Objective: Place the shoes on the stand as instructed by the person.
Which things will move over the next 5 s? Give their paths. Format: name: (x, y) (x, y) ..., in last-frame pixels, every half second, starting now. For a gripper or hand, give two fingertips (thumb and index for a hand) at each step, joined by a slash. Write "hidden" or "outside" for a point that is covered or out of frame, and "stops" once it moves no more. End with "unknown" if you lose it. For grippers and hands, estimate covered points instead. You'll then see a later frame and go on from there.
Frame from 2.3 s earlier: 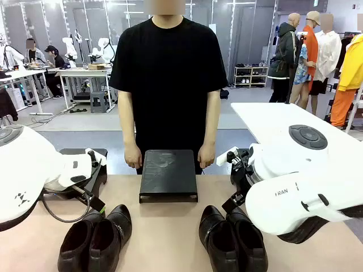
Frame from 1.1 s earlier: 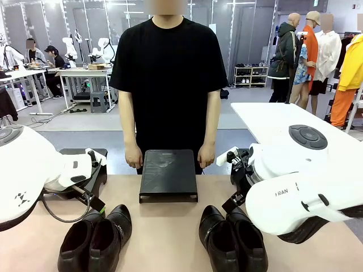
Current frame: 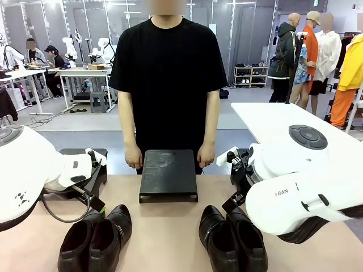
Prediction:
hand on the left: (141, 165)/(138, 168) (141, 165)/(137, 168) (141, 165)/(138, 168) (141, 165)/(138, 168) (141, 165)/(138, 167) (142, 164)/(139, 167) (142, 164)/(139, 167) (144, 163)/(141, 167) (137, 121)/(134, 117) (153, 119)/(156, 128) (155, 126)/(157, 138)
hand on the right: (199, 162)/(201, 168) (197, 162)/(200, 168) (198, 161)/(201, 167) (198, 161)/(200, 167) (197, 160)/(200, 166) (198, 160)/(201, 166) (199, 161)/(202, 167) (202, 161)/(205, 168) (212, 162)/(215, 167) (206, 158)/(209, 164) (203, 157)/(207, 163)
robot's left gripper: (102, 210)/(84, 197) (102, 209)/(84, 197) (100, 187)/(81, 178) (64, 162)/(53, 162) outside outside outside outside stops
robot's right gripper: (245, 195)/(226, 209) (245, 195)/(226, 209) (255, 177)/(234, 188) (277, 170)/(261, 173) (336, 172)/(325, 164) outside outside outside outside stops

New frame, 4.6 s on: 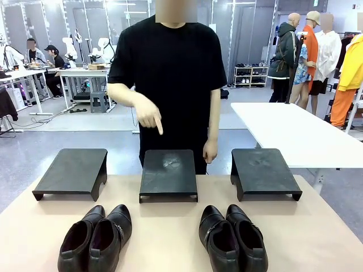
hand on the left: (158, 122)/(162, 134) (154, 127)/(156, 139) (153, 129)/(154, 143) (158, 128)/(157, 141) (160, 126)/(158, 138) (158, 126)/(157, 138) stops
hand on the right: (204, 157)/(208, 163) (203, 157)/(207, 163) (203, 158)/(206, 164) (207, 160)/(210, 166) (214, 161)/(216, 166) (210, 161)/(213, 166) (206, 161)/(209, 166) stops
robot's left gripper: outside outside outside outside outside outside (3, 154)/(10, 167) (64, 187)/(53, 193) (91, 216)/(70, 216) (95, 232)/(69, 229) (100, 242)/(74, 238)

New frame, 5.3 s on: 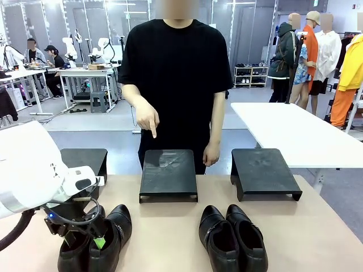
pair of black shoes: (95, 240) (95, 240) (95, 240) (96, 240) (97, 233) (100, 217) (112, 200) (134, 179) (151, 164) (159, 160) (163, 160)
hand on the left: (157, 125)/(155, 137) (156, 125)/(154, 137) (156, 125)/(154, 137) (156, 125)/(154, 137) (155, 124)/(154, 136) (155, 124)/(154, 136) (156, 123)/(154, 135) (157, 122)/(156, 134) (160, 120)/(159, 131) stops
robot's left gripper: (102, 246)/(75, 243) (100, 253)/(77, 250) (95, 253)/(85, 252) (91, 252)/(90, 252) (91, 250)/(89, 249) (89, 224)/(86, 223) (102, 212)/(99, 212) (130, 182)/(127, 181) (148, 168)/(145, 168) (157, 163)/(155, 163) (163, 166)/(161, 166)

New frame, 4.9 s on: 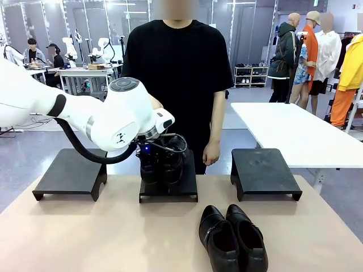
pair of black shoes: (163, 160) (163, 162) (166, 164) stops
hand on the left: (162, 118)/(162, 130) (163, 120)/(162, 131) (161, 121)/(160, 132) (161, 122)/(161, 134) (160, 129)/(158, 140) (155, 147)/(152, 154) (152, 159)/(148, 163) (152, 161)/(149, 164) (151, 161)/(148, 165) (149, 162)/(146, 165) (147, 162)/(144, 165)
hand on the right: (204, 161)/(206, 166) (204, 161)/(206, 166) (204, 161)/(206, 167) (204, 162)/(207, 167) (206, 162)/(208, 167) (208, 162)/(210, 168) (210, 163)/(213, 168) (212, 163)/(215, 167) (211, 162)/(214, 166) (208, 161)/(211, 166) (205, 161)/(208, 166)
robot's left gripper: (163, 166)/(160, 166) (162, 167)/(160, 167) (166, 170)/(163, 170) (164, 170)/(162, 170) (167, 171)/(162, 171) (174, 167)/(158, 167) (177, 166)/(156, 165) stops

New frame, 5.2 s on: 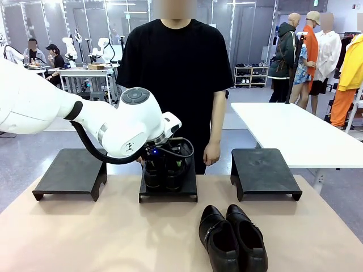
hand on the left: (146, 163)/(143, 165) (146, 162)/(143, 165) (147, 162)/(143, 165) (150, 161)/(146, 164) (155, 159)/(151, 163) (148, 163)/(144, 167) (143, 168)/(139, 172) (138, 171)/(134, 175) (133, 172)/(130, 176) (137, 172)/(134, 176) (150, 164)/(146, 169)
hand on the right: (204, 161)/(207, 165) (203, 161)/(206, 165) (204, 161)/(206, 166) (207, 161)/(209, 166) (210, 163)/(214, 167) (208, 161)/(211, 165) (224, 116)/(234, 116) (234, 99)/(248, 103) (225, 128)/(238, 138) (225, 127)/(238, 138) (228, 125)/(241, 137)
robot's left gripper: (179, 163)/(156, 162) (174, 136)/(150, 138) (129, 126)/(110, 135) (44, 140)/(37, 156) outside outside outside stops

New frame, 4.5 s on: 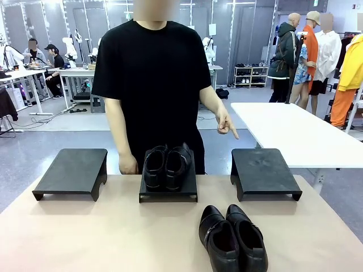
hand on the left: (137, 172)/(134, 176) (150, 164)/(146, 169) (158, 159)/(154, 164) (159, 156)/(155, 160) (153, 159)/(149, 163) (148, 162)/(143, 166) stops
robot's right gripper: outside outside (355, 162)/(347, 150) (295, 181)/(277, 178) (271, 198)/(245, 199) (263, 212)/(235, 216) (258, 228)/(230, 231) (258, 238)/(230, 241) (255, 240)/(228, 244) (251, 248)/(223, 251) (251, 252)/(224, 257)

